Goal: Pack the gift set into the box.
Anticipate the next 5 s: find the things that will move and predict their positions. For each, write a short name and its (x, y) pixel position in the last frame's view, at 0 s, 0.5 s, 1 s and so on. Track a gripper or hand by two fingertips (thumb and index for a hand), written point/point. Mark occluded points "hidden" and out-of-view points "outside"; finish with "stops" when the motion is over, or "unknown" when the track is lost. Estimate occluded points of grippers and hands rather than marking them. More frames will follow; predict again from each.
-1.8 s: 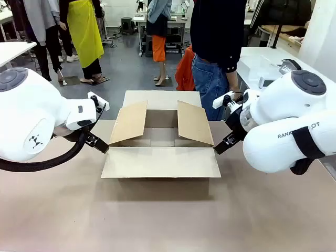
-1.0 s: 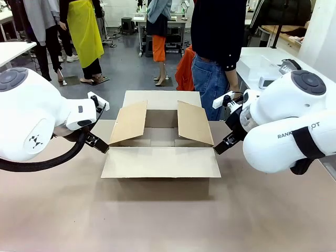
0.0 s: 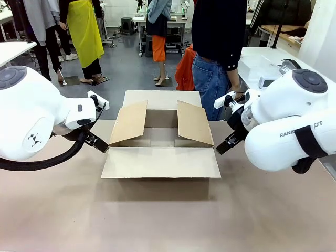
white digital clock: (271, 83) (271, 83) (271, 83) (271, 83) (271, 83) (266, 73) (260, 63) (258, 67) (257, 70) stops
hand on the left: (232, 98)/(234, 102) (230, 98)/(232, 102) (231, 89)/(231, 94) (246, 76)/(246, 80) (275, 74)/(282, 76) (270, 70)/(277, 72) (265, 60)/(270, 61) outside outside outside (272, 61)/(279, 62)
robot's left gripper: (105, 151)/(86, 139) (77, 120)/(59, 111) (7, 111)/(5, 119) outside/(4, 138) outside/(3, 138) (27, 109)/(29, 121) (113, 106)/(94, 114) (110, 108)/(91, 115) (126, 101)/(103, 104) (146, 108)/(122, 108) (157, 116)/(132, 115)
robot's right gripper: (237, 138)/(219, 151) (273, 112)/(252, 120) outside/(329, 104) outside outside (304, 126)/(297, 108) (228, 122)/(206, 121) (212, 115)/(191, 122) (210, 125)/(190, 132) (213, 127)/(193, 133) (213, 128)/(193, 133)

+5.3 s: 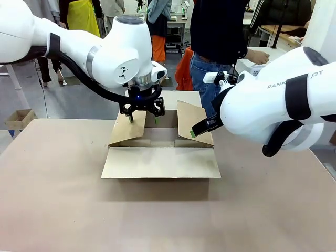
grey zippered pouch: hidden hidden hidden hidden (257, 54) (252, 60) (248, 65) hidden hidden hidden hidden
hand on the left: (263, 61)/(268, 60) (261, 65)/(266, 65) (286, 58)/(293, 59) (278, 51)/(285, 51) (261, 49)/(266, 50) (259, 55)/(263, 57) (257, 59)/(261, 62) outside outside outside outside
robot's left gripper: (158, 121)/(134, 120) (149, 124)/(125, 120) (144, 123)/(120, 119) (132, 111)/(107, 109) (115, 108)/(89, 109) (106, 113)/(81, 117) stops
robot's right gripper: (213, 128)/(193, 133) (213, 128)/(193, 133) (213, 128)/(193, 133) (213, 128)/(193, 133) (213, 127)/(193, 133) (213, 127)/(193, 133) (213, 127)/(193, 133) (223, 114)/(199, 122) (224, 117)/(200, 124) (203, 108)/(179, 116) (195, 115)/(173, 122)

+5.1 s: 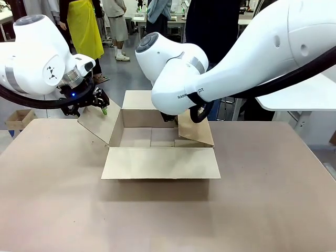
white plastic basket: hidden hidden hidden (242, 63) (226, 73) (216, 70) (207, 67) (195, 76) (179, 103) (165, 128) (165, 136)
white digital clock: hidden hidden hidden hidden (208, 72) (196, 67) (184, 62) (169, 70) (150, 97) (135, 123) (135, 135)
grey zippered pouch: hidden hidden hidden hidden (227, 68) (219, 65) (210, 62) (199, 70) (184, 96) (172, 120) (170, 132)
hand on the left: outside outside (258, 44)/(262, 50) (226, 51)/(227, 64) (205, 60)/(209, 74) (193, 54)/(194, 68) (181, 49)/(178, 63) (168, 55)/(160, 69) (152, 79)/(140, 93) (140, 103)/(124, 116) (147, 101)/(134, 111)
hand on the right: outside outside outside outside (240, 60)/(245, 64) (236, 59)/(240, 64) (232, 57)/(236, 63) (225, 64)/(229, 72) (212, 83)/(218, 95) (200, 103)/(208, 119) (199, 103)/(205, 116)
robot's right gripper: (198, 114)/(177, 122) (206, 113)/(185, 120) (222, 109)/(198, 113) (238, 112)/(214, 110) (245, 117)/(224, 110) stops

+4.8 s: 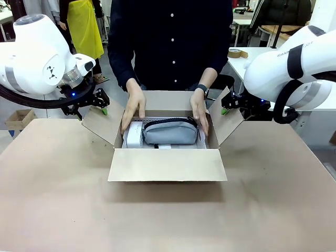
hand on the left: (142, 117)/(123, 131) (155, 76)/(151, 80) outside outside outside (121, 109)/(116, 117) (115, 104)/(107, 114) (127, 108)/(122, 117) (129, 116)/(131, 125) (116, 125)/(119, 130) (116, 132)/(120, 148)
hand on the right: (197, 118)/(206, 134) (202, 81)/(202, 89) (206, 108)/(209, 115) (206, 108)/(209, 117) (206, 110)/(209, 118) (213, 110)/(212, 116) (214, 103)/(220, 121) (195, 112)/(193, 121) (199, 109)/(199, 118) (199, 112)/(210, 121) (199, 111)/(213, 117)
robot's left gripper: (105, 113)/(82, 119) (105, 113)/(82, 119) (109, 100)/(86, 107) (50, 73)/(50, 92) (17, 107)/(31, 129) (6, 97)/(21, 119) (8, 100)/(23, 121) stops
robot's right gripper: (245, 118)/(223, 112) (245, 118)/(223, 112) (244, 108)/(224, 99) (283, 83)/(277, 59) (301, 103)/(303, 77) (299, 94)/(301, 67) stops

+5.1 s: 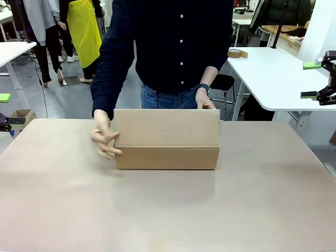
brown cardboard box: (167, 140) (168, 141) (174, 151) (168, 151) stops
hand on the left: (118, 133)/(122, 153) (133, 136)/(125, 147) (143, 116)/(124, 117) (144, 115)/(129, 116) (145, 114)/(131, 119) (145, 114)/(131, 123) stops
hand on the right: (200, 111)/(213, 115) (188, 117)/(196, 119) (202, 141)/(212, 147) (195, 137)/(206, 147) (191, 128)/(202, 138) (188, 118)/(200, 128) (187, 114)/(199, 123) stops
robot's left gripper: (8, 100)/(23, 121) (8, 100)/(23, 121) (8, 100)/(23, 121) (8, 100)/(23, 121) (10, 100)/(25, 121) (77, 110)/(91, 110) (82, 123)/(98, 111) (106, 118)/(114, 104) (142, 133)/(144, 115) (141, 133)/(142, 118) (143, 136)/(143, 122)
robot's right gripper: (300, 95)/(301, 68) (300, 95)/(301, 68) (300, 95)/(301, 68) (300, 95)/(301, 68) (298, 95)/(300, 69) (213, 100)/(208, 90) (210, 98)/(206, 100) (184, 113)/(189, 127) (178, 120)/(180, 133) (182, 124)/(184, 135) (183, 125)/(185, 136)

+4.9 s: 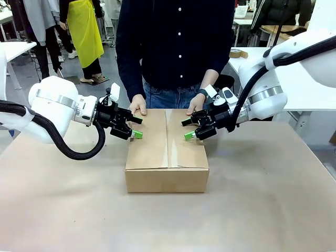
brown tape roll: (235, 54) (235, 54) (235, 54) (235, 54) (235, 54) (236, 53) (237, 51) (209, 59) (180, 73) (179, 78) (179, 81)
hand on the left: (145, 114)/(131, 124) (145, 114)/(131, 124) (146, 113)/(134, 121) (158, 106)/(152, 108) (197, 101)/(193, 104) (216, 83)/(212, 87) (213, 80)/(206, 83) (208, 67)/(206, 82) (170, 77)/(170, 80) (173, 98)/(168, 101) (174, 111)/(167, 114)
hand on the right: (187, 114)/(199, 123) (187, 114)/(199, 123) (188, 112)/(198, 121) (194, 103)/(199, 107) (217, 82)/(222, 84) (234, 48)/(241, 47) (233, 49)/(244, 50) (205, 56)/(213, 56) (176, 61)/(183, 68) (177, 68)/(185, 77) (178, 72)/(186, 82)

